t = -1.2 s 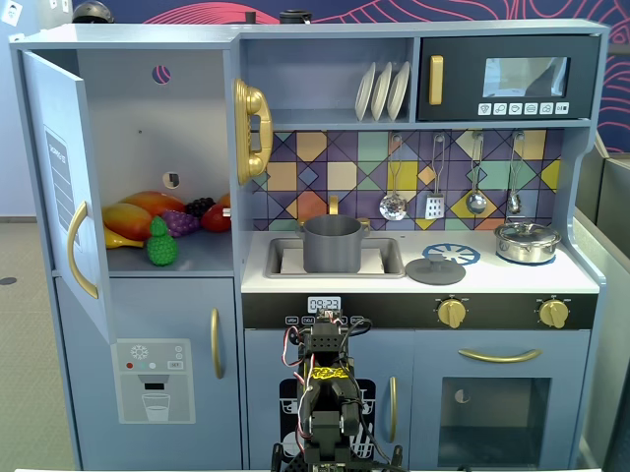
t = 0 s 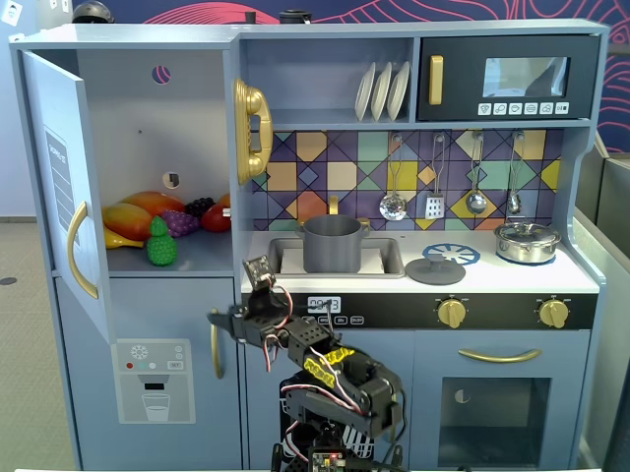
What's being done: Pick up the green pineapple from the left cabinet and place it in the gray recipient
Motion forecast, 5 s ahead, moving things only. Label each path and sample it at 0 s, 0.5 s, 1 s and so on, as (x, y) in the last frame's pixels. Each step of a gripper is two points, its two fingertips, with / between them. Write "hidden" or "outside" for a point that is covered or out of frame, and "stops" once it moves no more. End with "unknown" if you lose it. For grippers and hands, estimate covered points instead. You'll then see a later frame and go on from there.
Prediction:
green toy pineapple: (161, 244) (161, 244) (161, 244) (165, 240) (186, 221) (206, 202) (269, 180) (314, 167) hidden hidden hidden
black robot gripper: (207, 316)/(213, 314) (180, 286)/(189, 284) (162, 268)/(182, 260) (152, 256)/(184, 246) (169, 234)/(202, 223) (186, 212)/(220, 201) (251, 186)/(282, 180) (306, 182)/(336, 181) (319, 216)/(345, 216) (320, 263)/(338, 263) (321, 310)/(331, 310)

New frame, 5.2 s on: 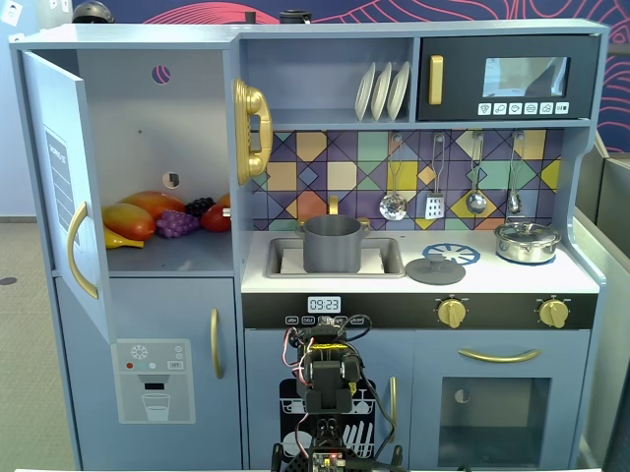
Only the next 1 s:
black robot gripper: (321, 328)/(328, 328) (321, 317)/(327, 317) (321, 313)/(327, 313)

